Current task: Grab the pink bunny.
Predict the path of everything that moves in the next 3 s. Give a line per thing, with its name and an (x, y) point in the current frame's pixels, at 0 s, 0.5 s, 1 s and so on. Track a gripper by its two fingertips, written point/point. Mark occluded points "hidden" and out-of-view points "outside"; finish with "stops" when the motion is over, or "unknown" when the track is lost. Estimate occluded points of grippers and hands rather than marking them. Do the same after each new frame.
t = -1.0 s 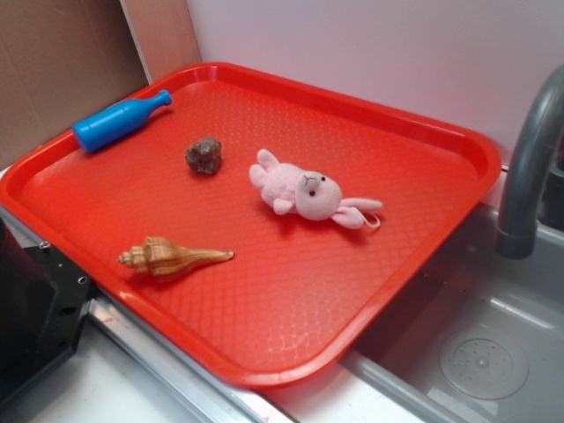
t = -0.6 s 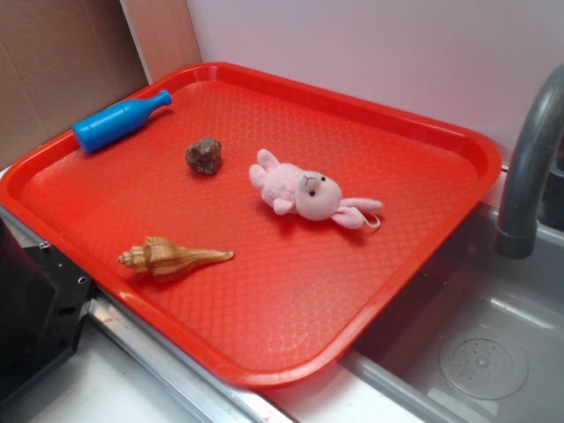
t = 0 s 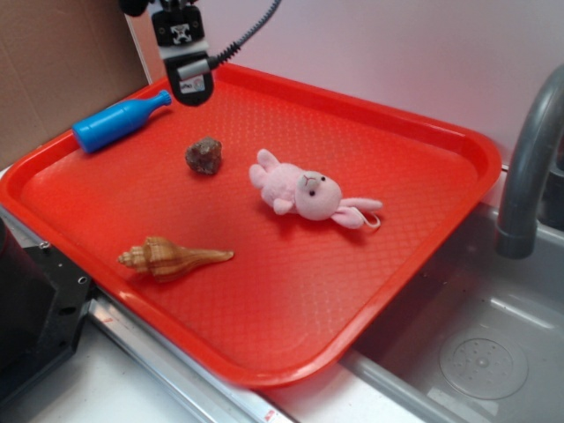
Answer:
pink plush bunny: (308, 192) (308, 192) (308, 192) (308, 192) (326, 184) (265, 121) (175, 70)
robot's right gripper: (197, 74)/(211, 106) (200, 75)/(212, 107) (326, 117)/(304, 164) (328, 159)/(287, 206) (351, 197)/(323, 233) (307, 146)/(292, 177) (208, 91)/(206, 122)

